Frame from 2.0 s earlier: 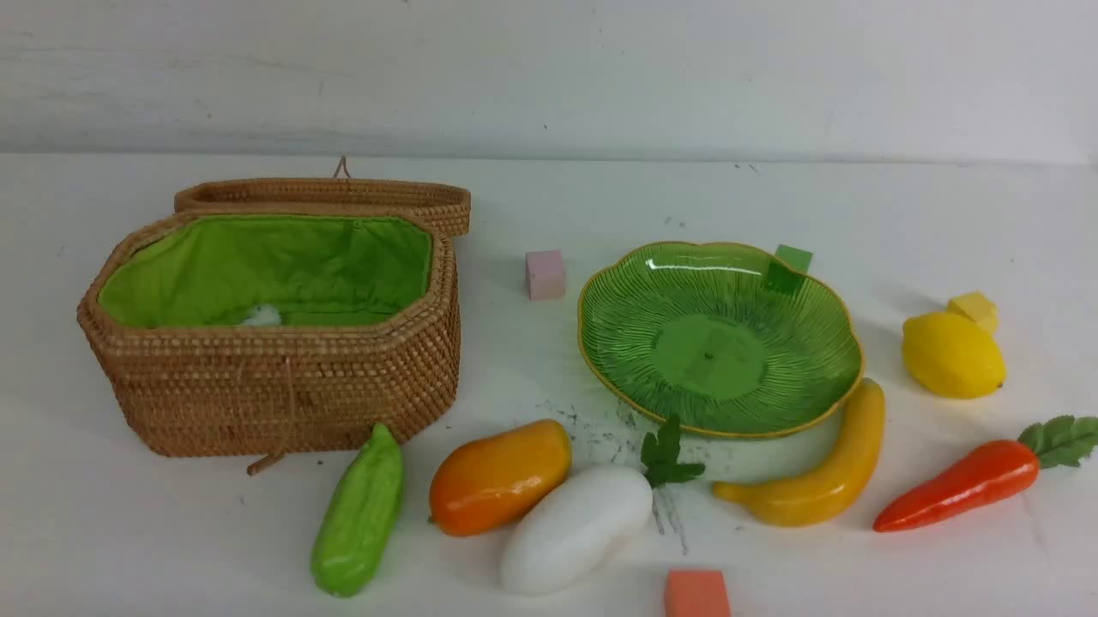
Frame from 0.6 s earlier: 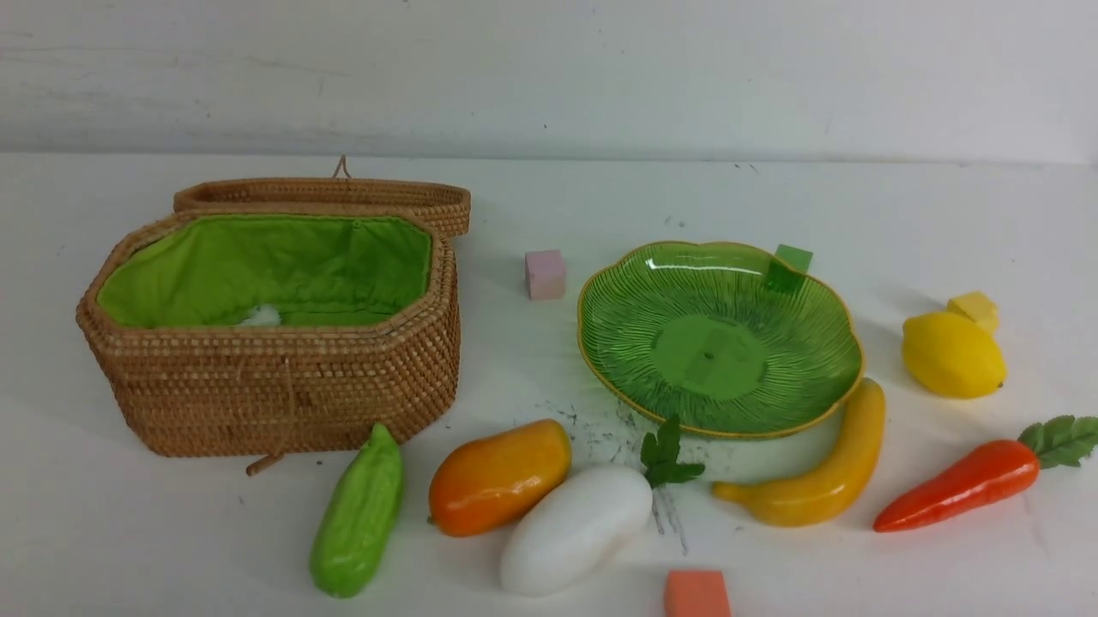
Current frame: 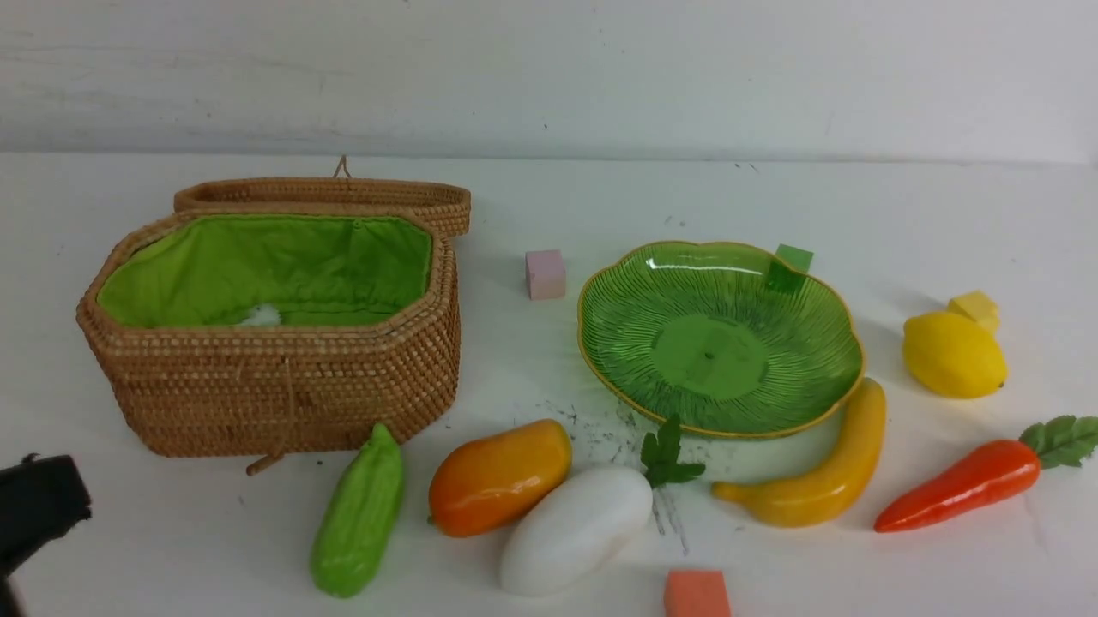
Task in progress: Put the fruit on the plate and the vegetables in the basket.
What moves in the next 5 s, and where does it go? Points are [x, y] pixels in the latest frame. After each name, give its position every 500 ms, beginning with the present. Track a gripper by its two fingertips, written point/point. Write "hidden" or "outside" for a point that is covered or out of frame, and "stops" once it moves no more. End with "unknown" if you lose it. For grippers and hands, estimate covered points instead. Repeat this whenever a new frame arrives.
green gourd: [357, 516] [357, 516] [357, 516] [355, 516] [352, 516] [319, 370] [254, 168] [245, 204] hidden hidden hidden
robot's left gripper: [67, 487]/[67, 487] [218, 491]/[218, 491] [289, 508]/[318, 515] [326, 500]/[414, 525] [325, 534]/[384, 553] [257, 403]/[310, 455] [204, 157]/[226, 223] [198, 191]/[215, 252] [206, 152]/[231, 229] [423, 312]/[423, 312] [551, 502]/[585, 547]

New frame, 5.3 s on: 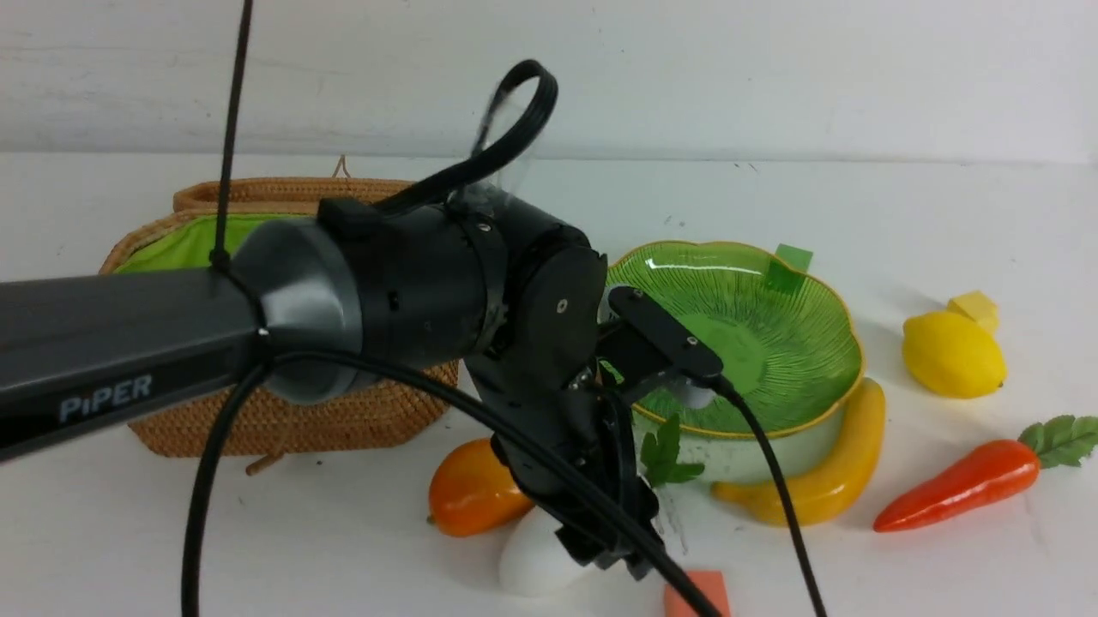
white radish: [582, 524] [582, 524] [592, 528] [602, 527] [587, 536] [601, 573] [598, 567] [584, 574] [452, 401] [305, 215] [239, 197]
robot's left gripper: [566, 497]/[611, 553] [571, 499]/[610, 554] [573, 499]/[613, 557] [575, 507]/[617, 567] [566, 511]/[607, 572] [584, 502]/[584, 502] [577, 541]/[619, 604] [563, 563]/outside [542, 436]/[575, 513] [276, 176]/[287, 254] [203, 157]/[239, 232]

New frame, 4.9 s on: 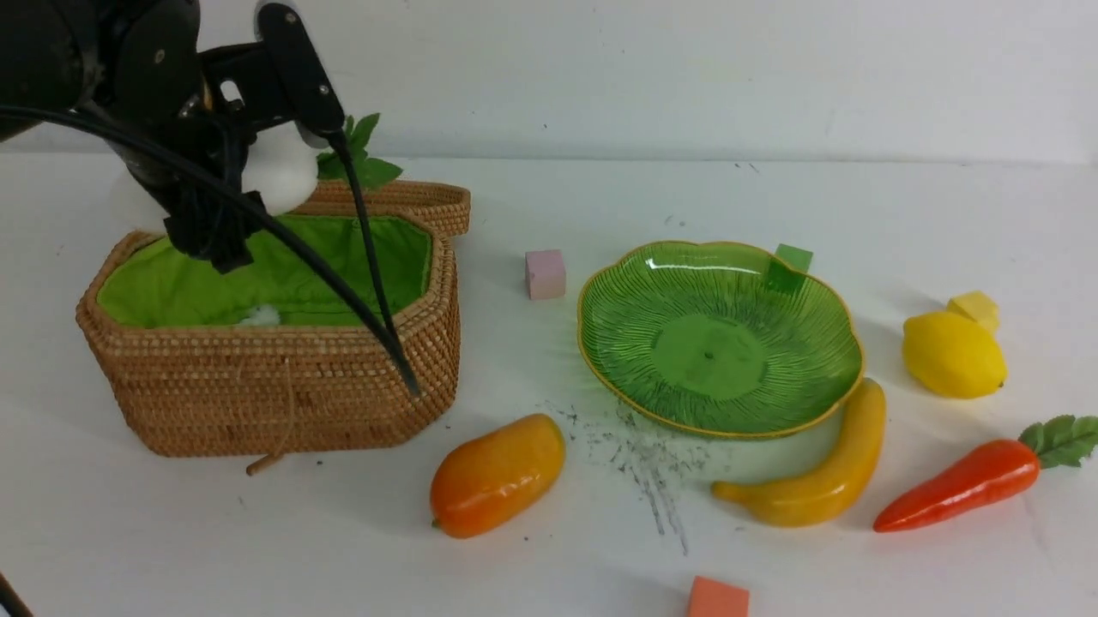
white radish: [237, 175] [247, 284] [238, 305] hidden [238, 305] hidden hidden hidden hidden hidden hidden
orange mango: [498, 475] [498, 475] [498, 475] [498, 475] [495, 469] [493, 459] [492, 447] [647, 302] [699, 296] [743, 326] [764, 329]
robot's left gripper: [203, 159]/[235, 231] [211, 158]/[256, 233] [509, 411]/[509, 411] [504, 425]/[552, 496] [500, 427]/[538, 492] [502, 444]/[541, 505] [499, 399]/[546, 461] [646, 245]/[699, 303] [691, 279]/[739, 329] [679, 263]/[736, 321] [662, 133]/[662, 133]

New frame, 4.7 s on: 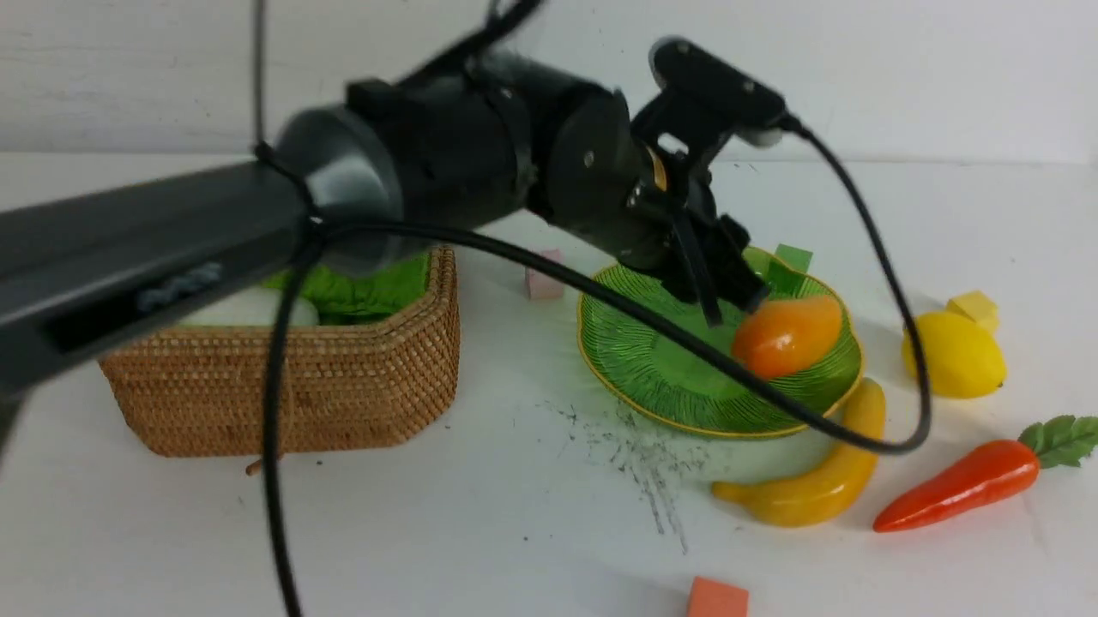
orange mango: [787, 336] [748, 325] stops
carrot: [981, 478] [981, 478] [981, 478] [980, 479] [977, 473] [997, 437] [396, 117] [286, 202] [283, 302] hidden hidden
robot's left gripper: [691, 240]/[733, 271] [532, 157]/[532, 157] [236, 389]/[236, 389] [223, 437]/[223, 437] [260, 505]/[260, 505] [206, 437]/[206, 437] outside outside outside [149, 452]/[149, 452] [180, 473]/[180, 473]
robot's right gripper: outside outside [1057, 438]/outside [933, 463]/[1012, 505] [938, 488]/[989, 511] [960, 450]/[1019, 463] [360, 128]/[407, 101] [252, 208]/[297, 169] [355, 169]/[404, 120] [808, 147]/[809, 147] [971, 420]/[1029, 438]

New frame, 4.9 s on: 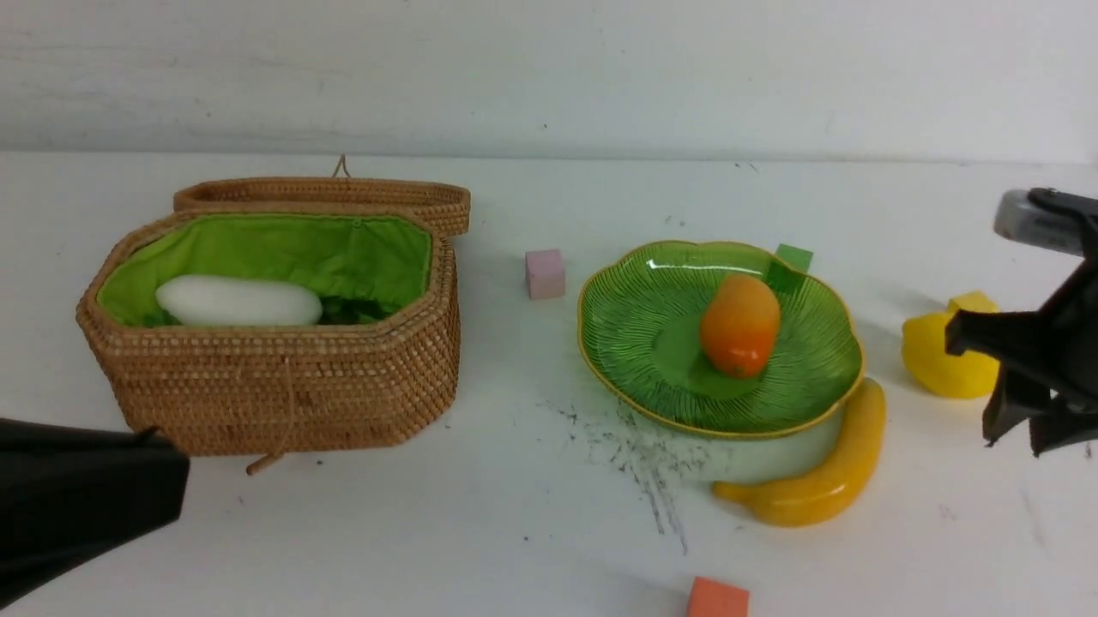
banana: [827, 475] [827, 475] [830, 478] [850, 486] [869, 494] [913, 411] [941, 328] [878, 342] [814, 356] [763, 367] [763, 367]
robot's left gripper: [177, 474]/[177, 474] [191, 464]/[191, 464] [200, 462]/[200, 462] [207, 501]/[207, 501] [207, 504]/[207, 505] [208, 499]/[208, 500] [208, 472]/[208, 473] [215, 376]/[216, 377] [215, 366]/[216, 367] stops
robot's right gripper: [982, 425]/[1025, 435] [849, 460]/[919, 487] [815, 463]/[880, 492] [832, 476]/[890, 499] [852, 492]/[896, 509] [941, 512]/[993, 519] [913, 295]/[965, 305] [791, 322]/[831, 330] [767, 316]/[846, 332] [970, 331]/[1041, 319] [917, 335]/[993, 326]

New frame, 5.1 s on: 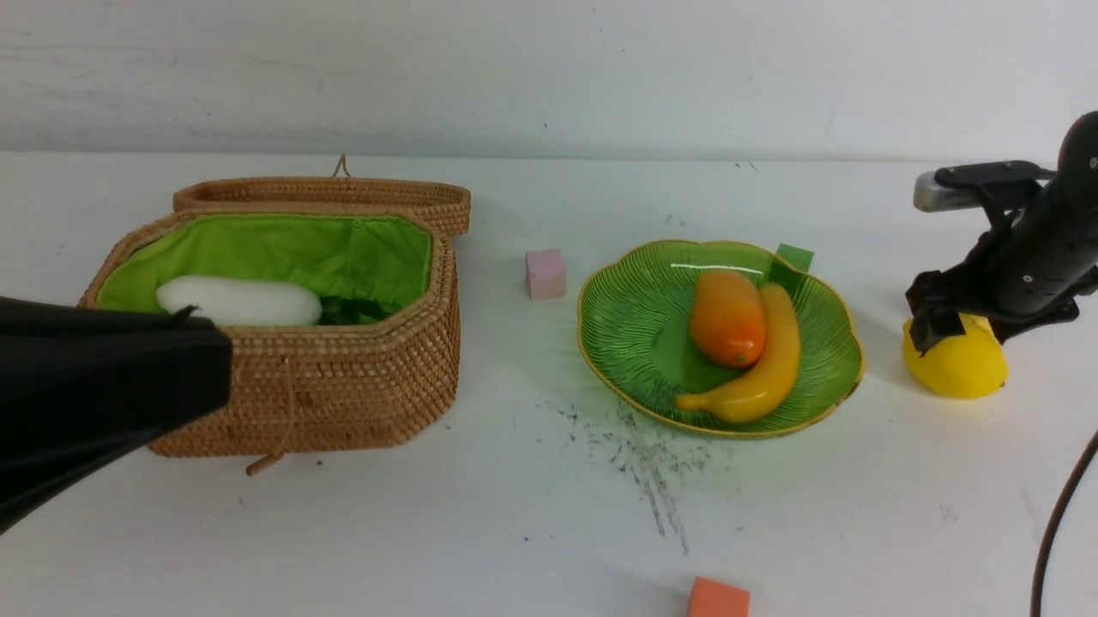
lemon: [954, 355] [945, 360] [921, 357] [942, 355] [765, 286] [666, 306] [648, 339] stops
robot's left gripper: [222, 362]/[223, 363] [224, 363]/[225, 364] [224, 373]/[226, 375] [224, 380]/[226, 382] [189, 281]/[191, 284] [152, 277]/[156, 280] [143, 276]/[148, 280] outside outside outside outside
robot's right gripper: [915, 341]/[990, 330] [900, 370]/[971, 360] [878, 392]/[939, 383] [891, 393]/[956, 386] [756, 288]/[819, 286] [626, 321]/[696, 309] [687, 247]/[737, 235] [1008, 462]/[1010, 461] outside outside outside

